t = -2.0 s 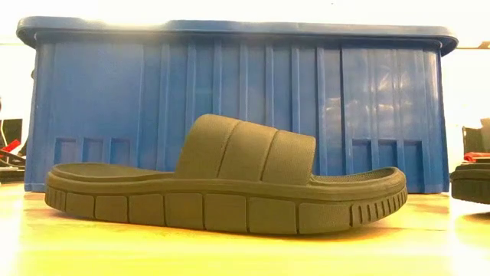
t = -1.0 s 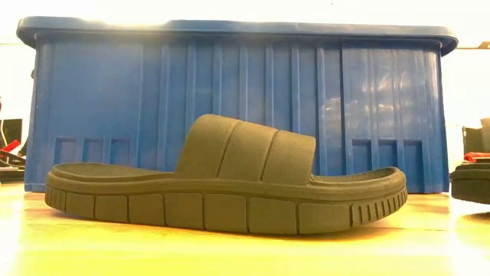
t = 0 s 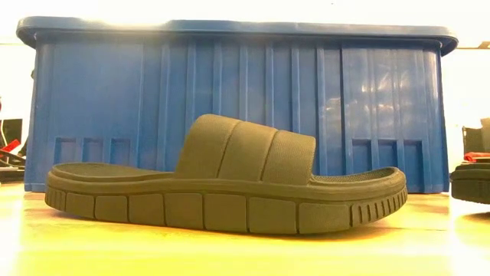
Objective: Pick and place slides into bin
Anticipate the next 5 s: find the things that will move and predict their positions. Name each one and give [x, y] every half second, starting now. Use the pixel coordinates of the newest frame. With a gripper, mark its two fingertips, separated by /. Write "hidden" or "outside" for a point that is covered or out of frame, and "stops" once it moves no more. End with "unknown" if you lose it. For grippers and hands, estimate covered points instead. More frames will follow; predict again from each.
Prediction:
dark green slide: hidden hidden hidden hidden hidden hidden [217, 1] [236, 9] [236, 31] hidden hidden
right gripper: outside outside outside outside outside outside outside outside [247, 21]/[240, 18] [243, 48]/[236, 44] [240, 67]/[232, 64]

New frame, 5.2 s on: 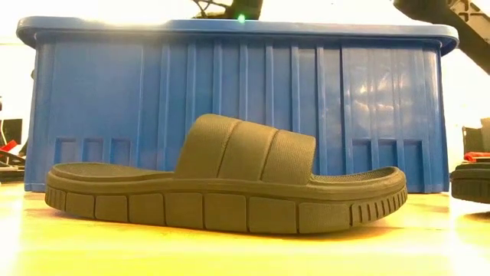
right gripper: [238, 74]/[230, 71] [236, 81]/[228, 78] [236, 90]/[228, 87] [239, 98]/[231, 95] [240, 101]/[233, 98] [243, 101]/[230, 98] [246, 101]/[228, 98] [248, 94]/[229, 91] [253, 73]/[236, 70] [262, 44]/[249, 41] [283, 14]/[276, 1]

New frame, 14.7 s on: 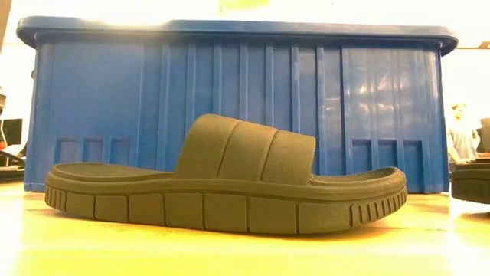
left gripper: outside outside [228, 64]/[237, 63] [228, 80]/[237, 78] [228, 90]/[237, 89] [227, 93]/[236, 91] [226, 96]/[238, 95] [225, 100]/[241, 98] [225, 92]/[243, 91] [223, 85]/[241, 84] [224, 93]/[243, 92]

